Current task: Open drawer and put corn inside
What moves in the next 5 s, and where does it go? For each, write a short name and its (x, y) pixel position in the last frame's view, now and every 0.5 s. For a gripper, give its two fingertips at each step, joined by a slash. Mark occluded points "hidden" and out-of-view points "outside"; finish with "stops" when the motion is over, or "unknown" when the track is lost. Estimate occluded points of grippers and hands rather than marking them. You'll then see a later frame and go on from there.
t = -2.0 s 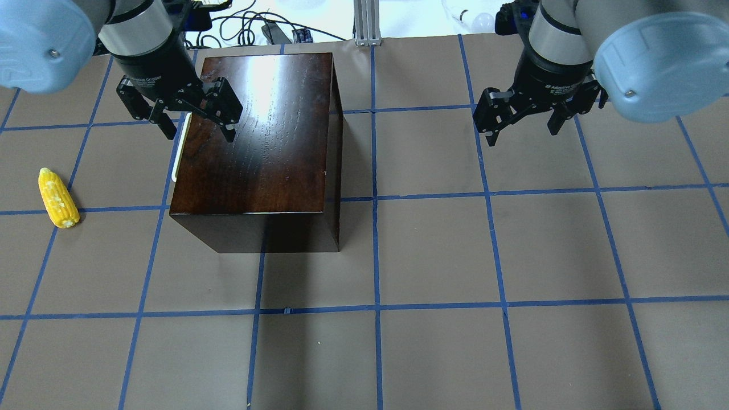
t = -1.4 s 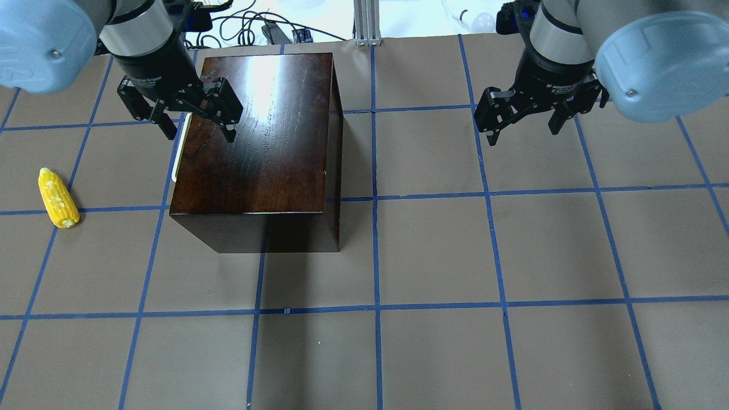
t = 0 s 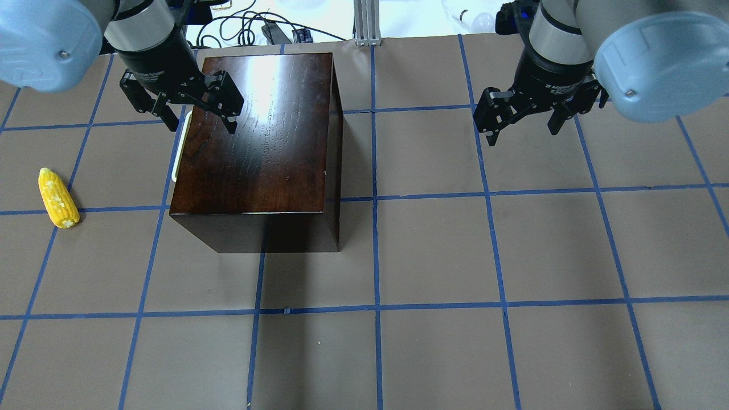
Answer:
robot's left gripper: (180, 130)/(234, 131) (179, 124)/(232, 127) (164, 121)/(218, 122) (77, 117)/(129, 114) (63, 126)/(107, 124) (103, 130)/(138, 128) (131, 137)/(161, 131) (149, 139)/(176, 132) (160, 145)/(186, 137) (166, 148)/(192, 141) (168, 151)/(193, 143)

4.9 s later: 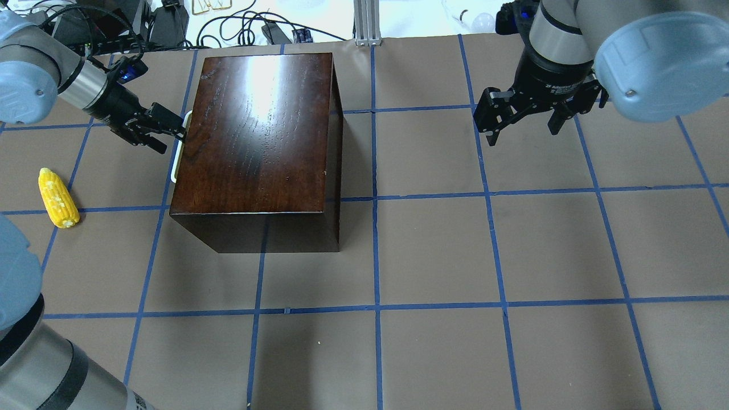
wooden drawer with white handle: (254, 147) (251, 147) (248, 147) (241, 147) (234, 147) (228, 148) (217, 149) (210, 149) (199, 150) (190, 150) (188, 150)
robot's left gripper: (167, 150)/(193, 143) (165, 148)/(191, 141) (160, 146)/(186, 139) (153, 144)/(179, 140) (145, 140)/(172, 140) (139, 138)/(165, 140) (127, 139)/(153, 142) (116, 138)/(141, 142) (105, 139)/(131, 144) (97, 138)/(122, 144) (92, 135)/(117, 141)

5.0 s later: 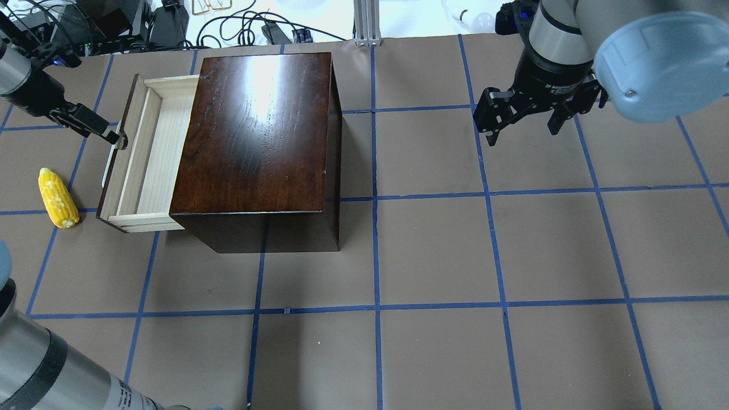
yellow corn cob: (58, 198) (58, 198) (58, 198) (58, 198) (58, 198) (58, 198) (58, 199) (55, 199) (46, 191) (27, 161) (7, 112)
robot's left gripper: (91, 135)/(117, 141) (69, 130)/(100, 134) (17, 151)/(54, 146) (12, 173)/(50, 157) (23, 188)/(60, 170) (27, 200)/(66, 184) (37, 205)/(74, 192) (49, 205)/(69, 198) (43, 197)/(60, 191) (24, 172)/(41, 167) outside/(11, 116)

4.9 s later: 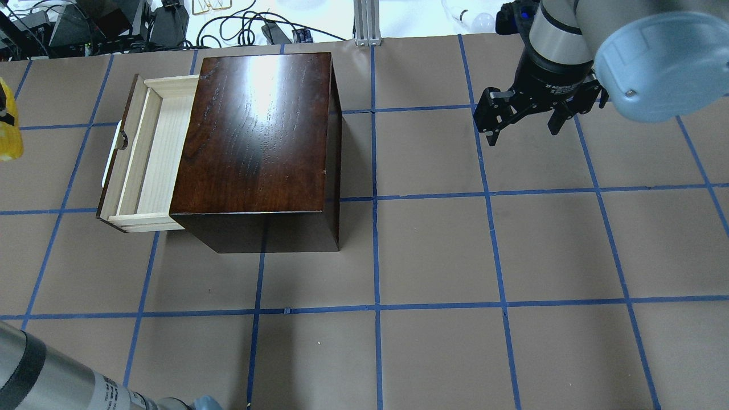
yellow corn cob: (3, 120) (29, 86) (90, 79) (127, 108) (145, 127) (153, 139) (154, 144) stops
robot's left gripper: outside/(12, 126) (26, 92)/(39, 89) (88, 84)/(100, 84) (131, 114)/(142, 114) (145, 132)/(155, 133) (153, 144)/(163, 145) (149, 145)/(176, 147) (138, 134)/(176, 137) (133, 112)/(175, 118) (174, 98)/(221, 102) (190, 111)/(244, 108)

